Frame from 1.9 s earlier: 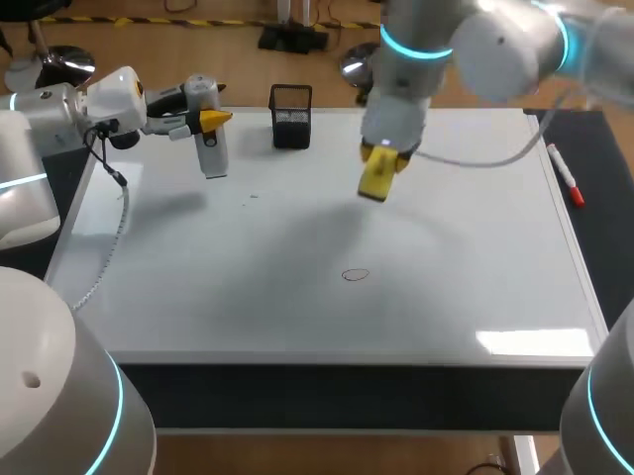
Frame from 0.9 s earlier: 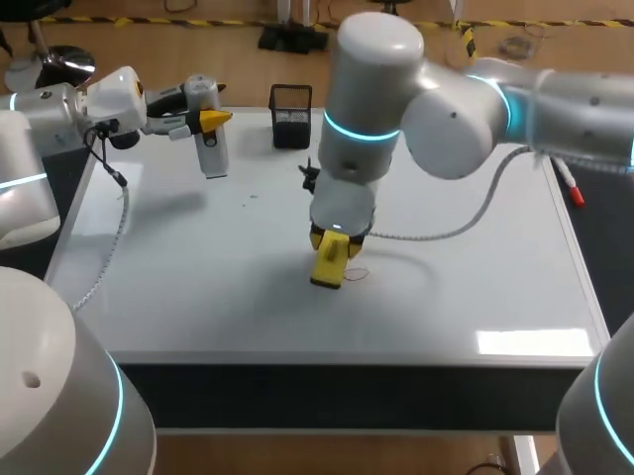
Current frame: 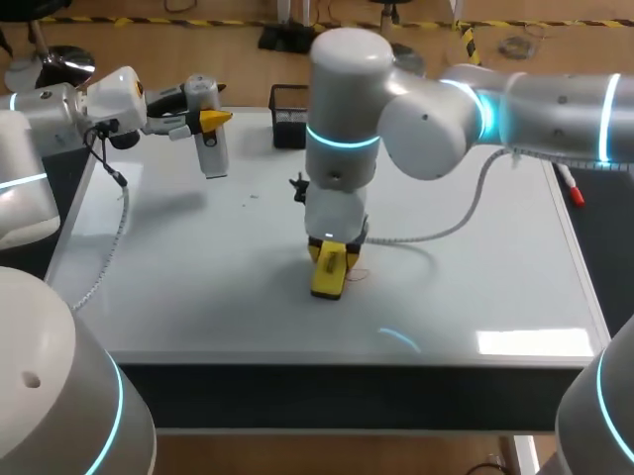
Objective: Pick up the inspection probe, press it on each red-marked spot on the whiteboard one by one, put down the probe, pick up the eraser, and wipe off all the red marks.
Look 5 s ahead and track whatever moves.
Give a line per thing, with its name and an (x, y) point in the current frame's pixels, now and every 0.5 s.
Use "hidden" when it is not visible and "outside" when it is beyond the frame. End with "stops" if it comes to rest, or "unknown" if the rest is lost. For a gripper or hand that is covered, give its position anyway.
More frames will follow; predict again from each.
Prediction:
yellow whiteboard eraser: (331, 269) (350, 270) (379, 269) (367, 249) (352, 265) (338, 281) (341, 287) (356, 288) (371, 289) (371, 259) (375, 238)
robot's right gripper: (336, 261) (357, 262) (386, 261) (372, 238) (339, 236) (333, 265) (341, 279) (361, 282) (378, 280) (378, 251) (382, 227)

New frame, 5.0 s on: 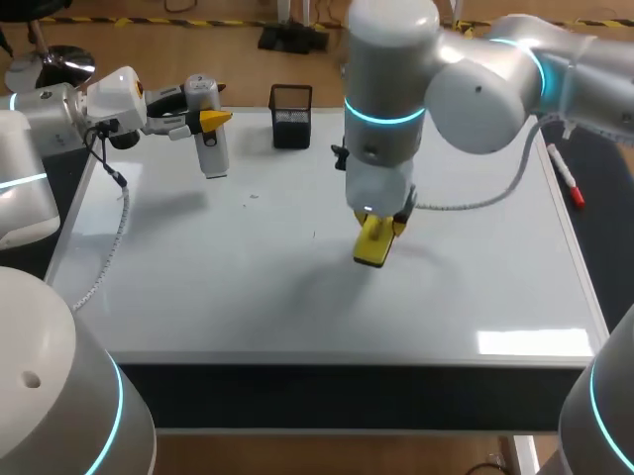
yellow whiteboard eraser: (375, 238) (398, 211) (436, 182) (445, 160) (435, 142) (426, 124) (398, 128) (381, 126) (371, 127) stops
robot's right gripper: (382, 227) (406, 201) (444, 176) (468, 145) (454, 124) (425, 116) (397, 121) (382, 119) (370, 120) stops

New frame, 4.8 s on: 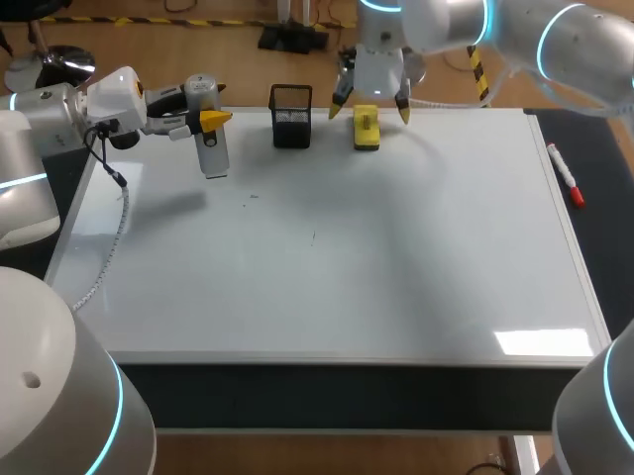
gray inspection probe: (208, 127) (208, 127) (208, 127) (208, 127) (208, 127) (208, 127) (208, 127) (208, 127) (211, 124) (228, 98) (254, 58)
robot's left gripper: (219, 99) (219, 99) (219, 99) (219, 99) (219, 99) (219, 99) (219, 99) (219, 99) (219, 99) (239, 68) (264, 22)
robot's right gripper: (370, 120) (395, 112) (429, 84) (453, 59) (468, 50) (475, 45) (479, 41) stops

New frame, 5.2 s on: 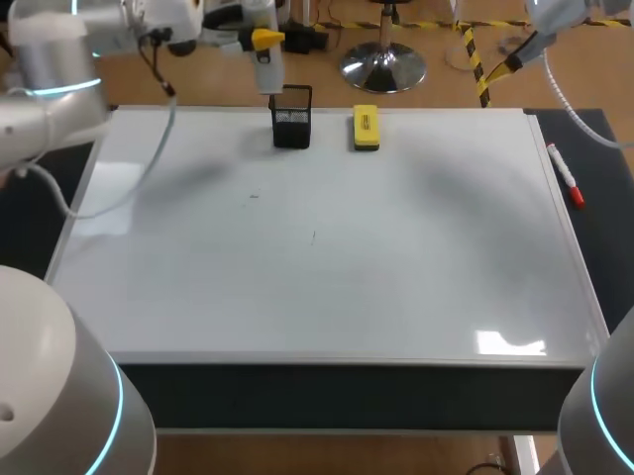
gray inspection probe: (265, 42) (287, 42) (293, 47) (292, 52) (294, 61) (292, 71) (291, 82) (292, 91) (292, 95) stops
robot's left gripper: (278, 16) (300, 18) (308, 23) (306, 29) (308, 36) (305, 46) (304, 58) (305, 67) (304, 69) (305, 69) (298, 65)

